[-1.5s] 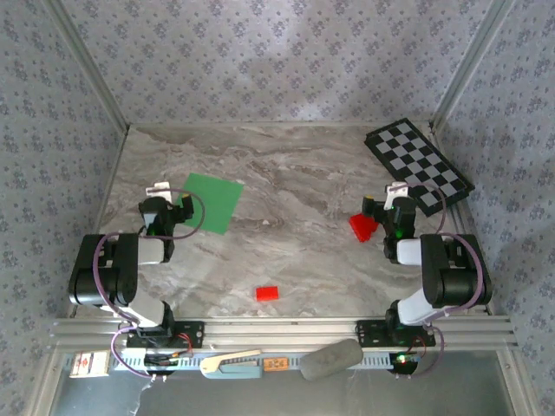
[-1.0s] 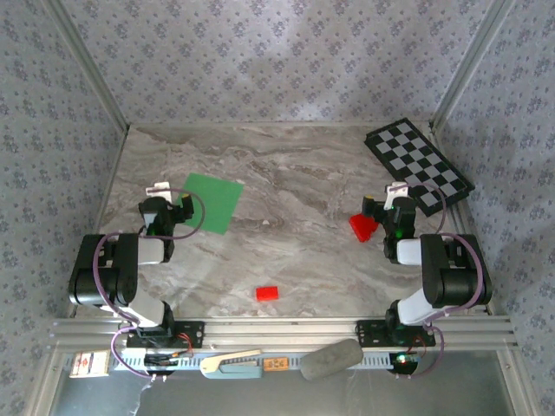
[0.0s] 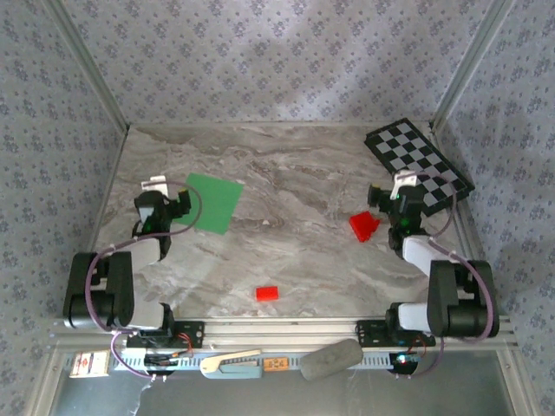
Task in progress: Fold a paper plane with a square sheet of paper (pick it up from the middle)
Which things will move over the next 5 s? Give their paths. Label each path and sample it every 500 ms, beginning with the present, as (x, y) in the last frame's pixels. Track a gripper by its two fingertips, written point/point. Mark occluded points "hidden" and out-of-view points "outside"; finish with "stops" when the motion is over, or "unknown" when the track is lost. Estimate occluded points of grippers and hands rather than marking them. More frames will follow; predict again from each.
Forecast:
green paper sheet: (206, 203) (206, 203) (206, 203) (211, 206) (253, 226) (254, 229) (256, 227) (261, 224) stops
robot's left gripper: (150, 196)/(180, 192) (154, 169)/(182, 158) (181, 195)/(204, 181) (191, 213)/(210, 195) (232, 231)/(248, 209) (226, 221)/(246, 201) (223, 222)/(244, 203) (233, 213)/(259, 202) (248, 215)/(276, 214) (249, 220)/(276, 222) (249, 222)/(273, 223)
robot's right gripper: (378, 186)/(409, 190) (356, 161)/(384, 171) (307, 181)/(333, 188) (299, 180)/(325, 187) (299, 182)/(323, 191) (277, 208)/(292, 214) (270, 210)/(284, 214) (277, 204)/(293, 207) (306, 193)/(326, 203) stops

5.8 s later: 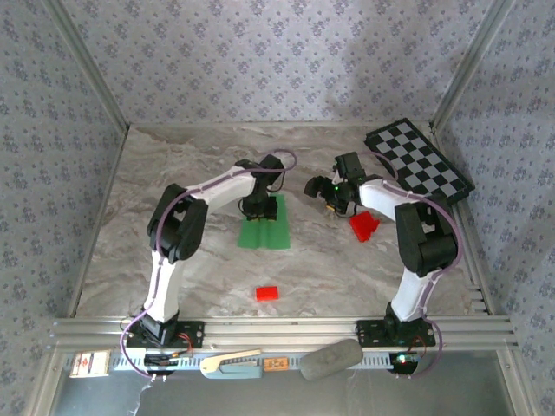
green paper sheet: (265, 222) (280, 201) (276, 210) (275, 211) (275, 212) (275, 212) (269, 213) stops
robot's left gripper: (259, 220)/(270, 220) (273, 203)/(279, 200) (268, 212)/(273, 210) (266, 217)/(271, 214) (251, 216)/(266, 209) (255, 222)/(272, 215) (251, 217)/(262, 214) (251, 218)/(259, 216) stops
robot's right gripper: (308, 193)/(327, 204) (303, 185)/(316, 195) (285, 209)/(291, 213) (285, 214)/(289, 216) (285, 214)/(290, 217) (282, 213)/(289, 217) (291, 198)/(304, 205) (291, 197)/(303, 204) (288, 203)/(300, 210) (286, 206)/(298, 212) (285, 206)/(296, 212)

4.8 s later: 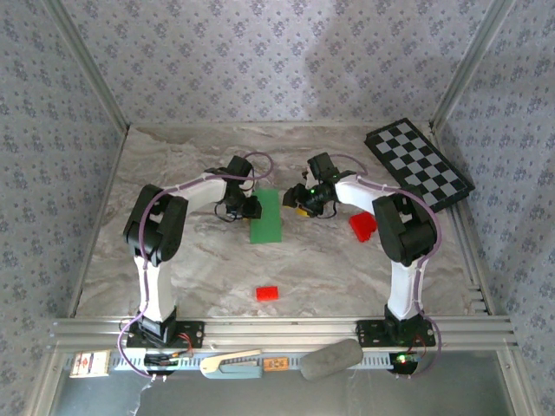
robot's left gripper: (252, 218)/(258, 218) (252, 218)/(258, 218) (252, 218)/(258, 218) (252, 218)/(259, 218) (252, 219)/(258, 218) (252, 219)/(258, 218) (252, 219)/(258, 218) (246, 208)/(255, 206) (266, 202)/(267, 202) (266, 219)/(266, 219) (258, 222)/(258, 222)
robot's right gripper: (285, 206)/(297, 212) (284, 207)/(295, 213) (280, 209)/(290, 214) (274, 210)/(283, 214) (273, 211)/(281, 214) (270, 213)/(277, 216) (272, 216)/(279, 219) (275, 219)/(280, 220) stops

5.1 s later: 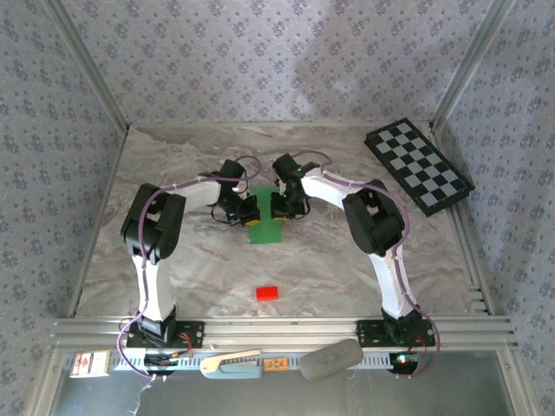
robot's left gripper: (257, 222)/(257, 222) (249, 218)/(249, 217) (258, 214)/(259, 214) (246, 211)/(246, 211) (259, 204)/(259, 204) (249, 206)/(249, 206) (246, 194)/(246, 194) (254, 198)/(255, 197) (240, 193)/(240, 193) (254, 196)/(255, 196) (253, 204)/(253, 204)

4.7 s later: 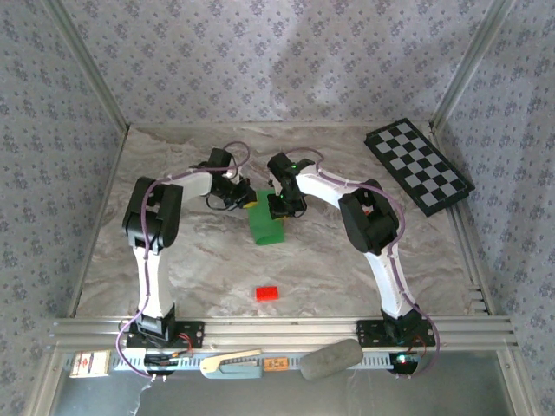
robot's left gripper: (256, 203)/(256, 202) (244, 200)/(245, 200) (259, 208)/(259, 208) (256, 229)/(256, 229) (250, 227)/(250, 227) (257, 238)/(257, 238) (248, 236)/(248, 235) (257, 231)/(257, 231) (246, 232)/(246, 232) (258, 241)/(258, 241) (248, 245)/(248, 245)

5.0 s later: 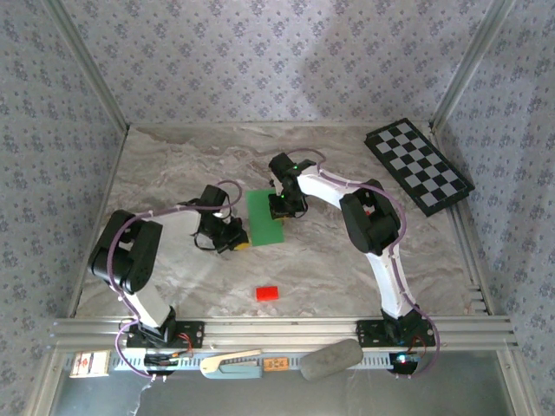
robot's left gripper: (248, 245)/(248, 245) (257, 243)/(257, 243) (245, 245)/(245, 245) (257, 215)/(258, 214) stops
robot's right gripper: (280, 223)/(282, 222) (280, 223)/(282, 222) (280, 223)/(282, 222) (278, 218)/(281, 218) (285, 212)/(294, 214) (288, 219)/(298, 222) (287, 225)/(297, 229) (282, 230)/(291, 233) (283, 231)/(292, 234) (282, 236)/(290, 239) (287, 232)/(292, 235)

